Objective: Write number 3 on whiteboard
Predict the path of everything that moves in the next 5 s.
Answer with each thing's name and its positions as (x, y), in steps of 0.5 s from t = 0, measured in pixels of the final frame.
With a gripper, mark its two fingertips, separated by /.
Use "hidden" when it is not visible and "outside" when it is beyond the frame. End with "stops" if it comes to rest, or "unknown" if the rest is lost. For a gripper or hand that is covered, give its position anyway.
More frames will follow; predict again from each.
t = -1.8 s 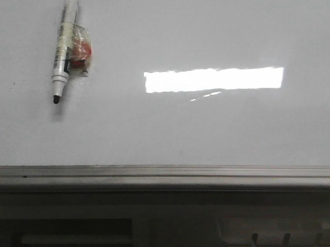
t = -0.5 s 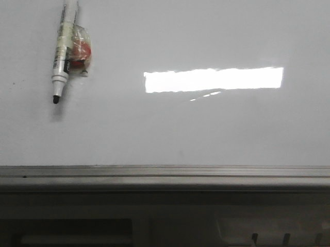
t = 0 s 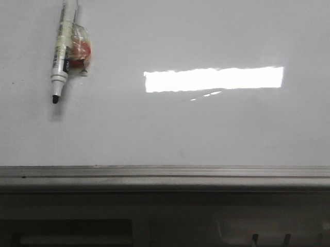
white marker with taped red magnet: (68, 46) (68, 46) (68, 46) (66, 47) (60, 33) (53, 8) (52, 9) (48, 12) (96, 9) (144, 6) (157, 11)
left gripper: outside outside (65, 52)/(31, 66) (68, 63)/(44, 73) outside outside outside outside outside outside outside

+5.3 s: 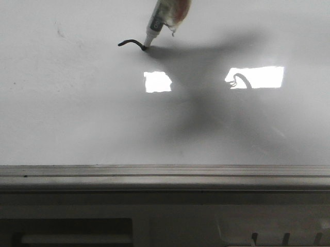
white marker with taped red magnet: (164, 14) (152, 25) (150, 54) (121, 78) hidden hidden hidden hidden hidden (69, 32) (68, 33)
right gripper: outside (136, 8)/(147, 2) (134, 33)/(143, 18) (98, 64)/(82, 41) outside outside outside outside outside outside outside

